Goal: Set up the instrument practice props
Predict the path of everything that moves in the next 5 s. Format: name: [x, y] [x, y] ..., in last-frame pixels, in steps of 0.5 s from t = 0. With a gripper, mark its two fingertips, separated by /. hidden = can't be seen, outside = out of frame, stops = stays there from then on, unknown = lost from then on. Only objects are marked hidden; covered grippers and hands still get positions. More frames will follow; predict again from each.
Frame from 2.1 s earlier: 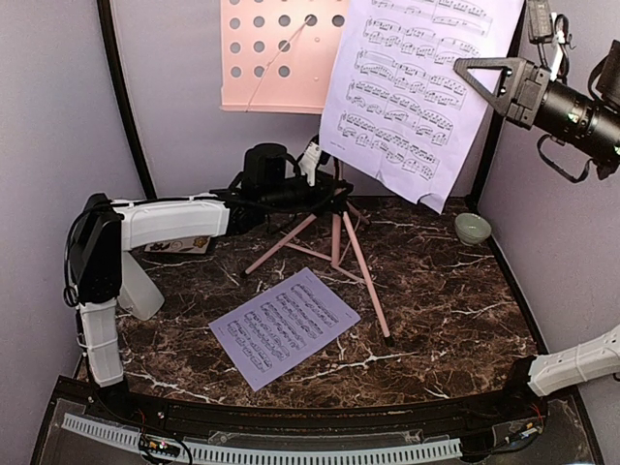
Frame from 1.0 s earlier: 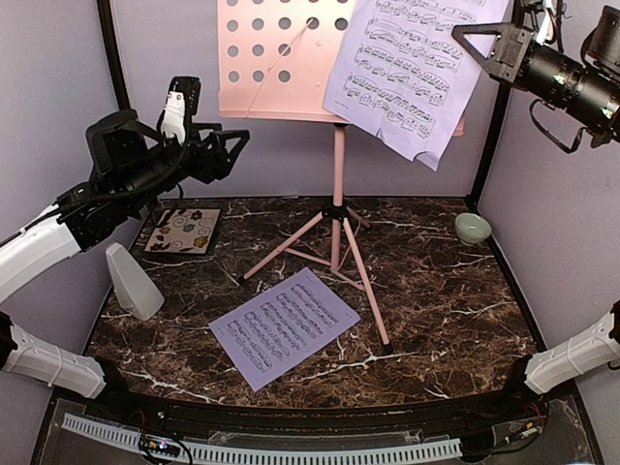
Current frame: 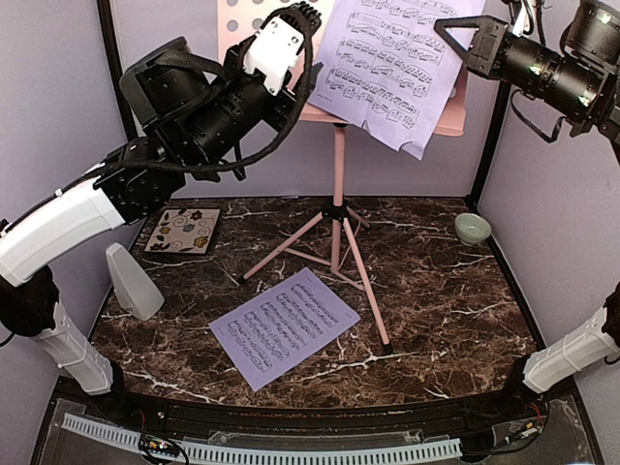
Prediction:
torn sheet music page: [392, 56] [388, 55] [385, 55] [383, 54] [384, 54] [385, 53] [371, 47] [349, 42] [323, 41] [301, 45] [292, 45]
robot's left gripper: [290, 42]/[321, 66] [261, 19]/[287, 33] [285, 41]/[306, 57] [290, 40]/[303, 52] [293, 45]/[297, 49] [294, 46]/[296, 48] [290, 46]/[292, 47] stops
robot's right gripper: [436, 24]/[436, 24] [433, 25]/[433, 25] [433, 24]/[433, 24] [431, 23]/[432, 23] [434, 23]/[434, 23] [436, 24]/[437, 24] [435, 23]/[435, 23] [389, 13]/[389, 13] [359, 4]/[359, 4] [332, 11]/[335, 8] [314, 9]/outside

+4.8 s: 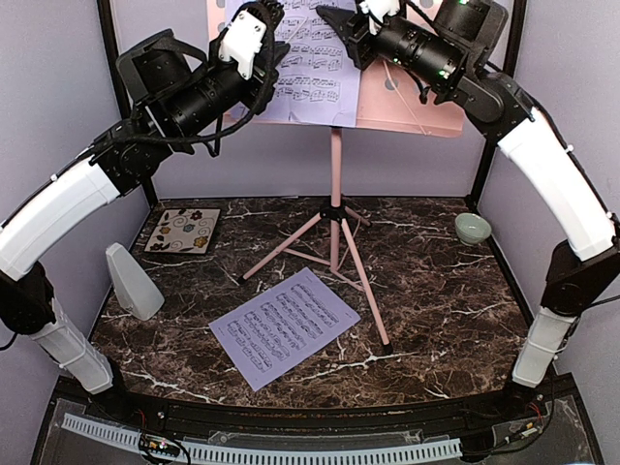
robot's left gripper: [286, 46]/[288, 47] [285, 47]/[287, 48] [280, 49]/[290, 56] [269, 43]/[288, 56] [199, 50]/[228, 55] [196, 66]/[215, 67] [215, 51]/[226, 54] [232, 53]/[240, 54] [232, 44]/[237, 45] [237, 49]/[240, 49] [230, 51]/[231, 51]
robot's right gripper: [317, 10]/outside [312, 4]/outside [323, 11]/outside outside [387, 15]/[411, 16] [355, 34]/[370, 33] [353, 43]/[368, 42] [354, 44]/[369, 43] [355, 45]/[369, 45] [358, 45]/[371, 45] [362, 45]/[374, 45]

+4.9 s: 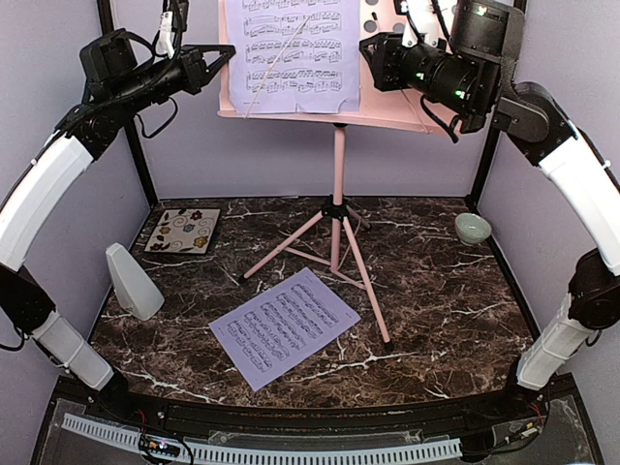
torn sheet music page: [294, 40] [286, 38] [284, 38] stops
robot's left gripper: [232, 50]/[232, 51] [222, 42]/[223, 42] [218, 46]/[219, 46] [202, 45]/[219, 49] [174, 66]/[200, 67] [172, 145]/[197, 140] [200, 250]/[218, 245] [212, 304]/[228, 300] [215, 317]/[230, 314] [222, 336]/[236, 334] [227, 310]/[242, 306]
robot's right gripper: [361, 45]/[374, 45] [361, 49]/[372, 48] [361, 50]/[372, 49] [357, 50]/[370, 49] [331, 38]/[363, 34] [322, 127]/[351, 109] [324, 289]/[343, 270] [298, 325]/[312, 312] [303, 340]/[314, 330] [320, 331]/[330, 323] [324, 336]/[333, 328]

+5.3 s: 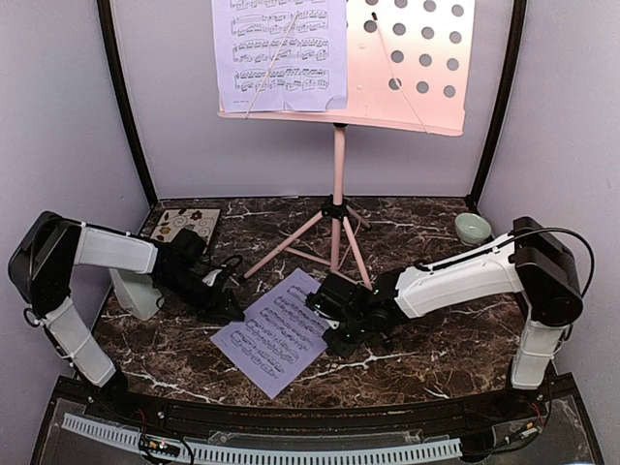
intact sheet music page: [284, 330] [289, 336] [288, 336] [285, 335] [279, 332] [263, 325] [249, 307] [254, 232] [297, 165] [302, 101] [288, 59]
robot's left gripper: [229, 322]/[244, 319] [225, 329]/[239, 324] [244, 315]/[256, 309] [255, 314]/[263, 309] [263, 315]/[271, 308] [256, 303]/[257, 303] [229, 288]/[229, 288] [234, 234]/[234, 236] [263, 144]/[263, 145] [253, 60]/[253, 60] [240, 25]/[241, 25]
robot's right gripper: [334, 343]/[342, 335] [337, 342]/[345, 334] [331, 339]/[338, 332] [326, 337]/[333, 330] [324, 337]/[332, 329] [318, 327]/[330, 315] [315, 306]/[335, 288] [327, 279]/[348, 262] [367, 212]/[391, 203] [393, 118]/[419, 119] [394, 43]/[424, 53]

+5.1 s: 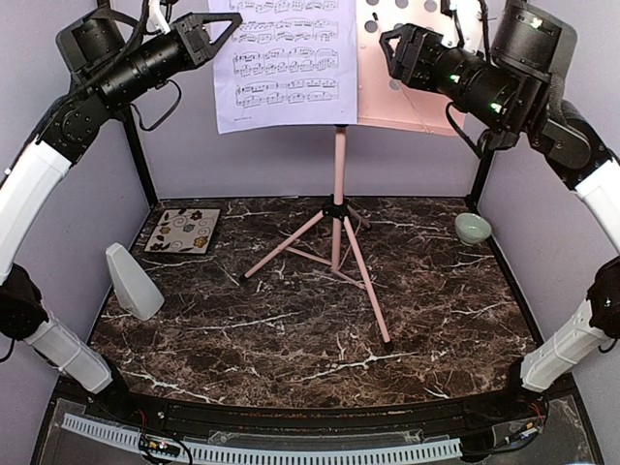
intact sheet music page: [284, 46] [283, 31] [287, 25] [289, 26] [287, 25] [291, 19] [314, 21] [349, 30] [374, 41] [387, 39] [391, 43]
robot's left gripper: [238, 18]/[239, 18] [234, 4]/[235, 3] outside [243, 0]/[243, 0] outside outside outside [304, 2]/[304, 2] [331, 13]/[332, 13] [344, 11]/[344, 11] [351, 16]/[354, 18]
robot's right gripper: [382, 37]/[414, 46] [368, 51]/[391, 54] [387, 54]/[387, 54] [378, 40]/[395, 43] [368, 56]/[374, 56] [375, 54]/[376, 54] [369, 53]/[369, 53] [368, 52]/[368, 52] [366, 52]/[367, 52] [365, 53]/[366, 53] [366, 55]/[370, 55]

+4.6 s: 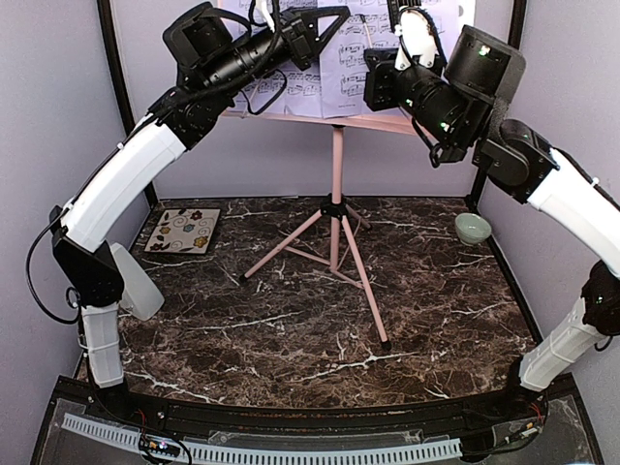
robot's left gripper: [347, 12]/[348, 12] [351, 17]/[356, 20] [343, 22]/[350, 25] [334, 19]/[335, 20] [343, 26]/[344, 26] [336, 27]/[348, 30] [280, 16]/[300, 20] [262, 95]/[286, 110] [261, 180]/[281, 199] [258, 226]/[282, 238] [226, 236]/[256, 232]
robot's right gripper: [365, 53]/[366, 53] [366, 58]/[373, 58] [372, 60]/[374, 60] [373, 60]/[374, 60] [373, 60]/[374, 60] [371, 61]/[377, 60] [366, 53]/[400, 53] [362, 80]/[409, 65] [325, 227]/[359, 189] [339, 284]/[372, 257] [371, 258]/[406, 248]

